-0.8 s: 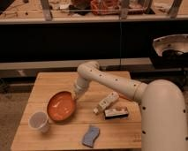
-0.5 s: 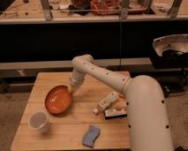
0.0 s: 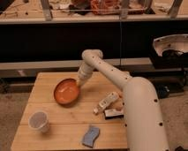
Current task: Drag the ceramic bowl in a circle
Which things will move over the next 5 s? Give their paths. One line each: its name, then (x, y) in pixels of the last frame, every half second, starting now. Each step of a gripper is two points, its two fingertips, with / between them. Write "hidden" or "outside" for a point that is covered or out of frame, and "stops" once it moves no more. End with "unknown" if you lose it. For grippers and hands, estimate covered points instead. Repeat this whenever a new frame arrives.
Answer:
orange ceramic bowl: (67, 92) (78, 94) (71, 97) (63, 100) (63, 94) (72, 91) (78, 99) (71, 105) (62, 101) (65, 96) (77, 96)
robot's right gripper: (80, 88)/(79, 88) (92, 92)/(90, 92) (90, 102)/(88, 102) (76, 100)/(74, 101) (74, 88)/(73, 88) (84, 87)/(82, 87) (94, 97)/(92, 97) (86, 103)/(84, 103) (73, 98)/(72, 98) (77, 92)/(75, 92) (93, 95)/(91, 95)

